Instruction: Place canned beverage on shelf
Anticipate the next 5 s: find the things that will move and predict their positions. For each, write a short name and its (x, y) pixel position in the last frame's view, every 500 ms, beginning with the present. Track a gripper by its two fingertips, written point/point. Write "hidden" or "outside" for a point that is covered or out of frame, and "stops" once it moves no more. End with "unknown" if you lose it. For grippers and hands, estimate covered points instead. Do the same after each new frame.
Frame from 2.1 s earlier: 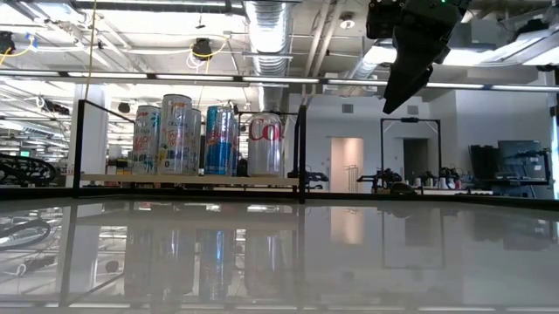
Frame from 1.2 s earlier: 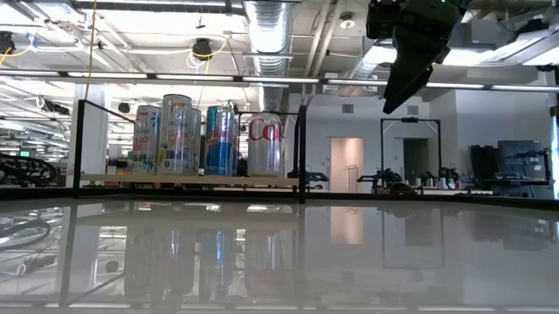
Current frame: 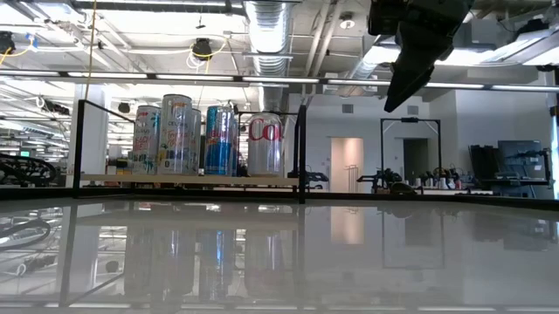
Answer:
white Celsius Peach Vibe can: hidden hidden hidden hidden hidden hidden (128, 94) (126, 108) (124, 123) (124, 132) (125, 132)
robot's left gripper: outside outside outside outside outside (128, 31)/(96, 16) (141, 57)/(120, 48) (139, 73)/(123, 65) (142, 93)/(126, 87) (138, 103)/(122, 97) (140, 103)/(122, 96)
robot's right gripper: (386, 98)/(384, 113) (385, 98)/(384, 113) (385, 98)/(384, 113) (385, 98)/(384, 114) (385, 99)/(384, 114) (387, 101)/(382, 114) (383, 107)/(377, 116) (382, 111)/(377, 118) stops

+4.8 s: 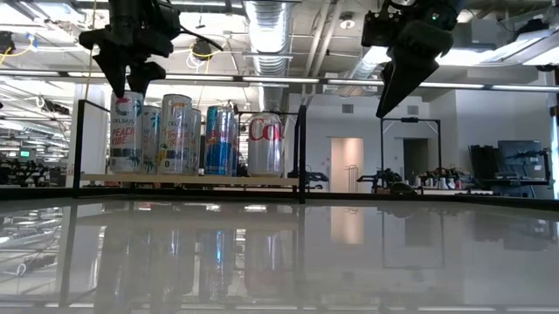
robot's left gripper: (139, 103)/(122, 97) (140, 103)/(122, 96) (143, 104)/(126, 98) (145, 104)/(128, 98) (156, 89)/(139, 84) (179, 54)/(162, 41) (176, 12)/outside (171, 21)/(159, 8) (141, 29)/(140, 29) (134, 46)/(134, 46) (135, 87)/(135, 87)
robot's right gripper: (380, 113)/(376, 119) (380, 113)/(376, 119) (380, 113)/(376, 120) (380, 113)/(376, 120) (380, 113)/(376, 120) (376, 102)/(372, 108) (410, 31)/(403, 54) (421, 48)/(417, 74) (425, 77)/(424, 82) (432, 101)/(432, 101) (437, 107)/(434, 110)

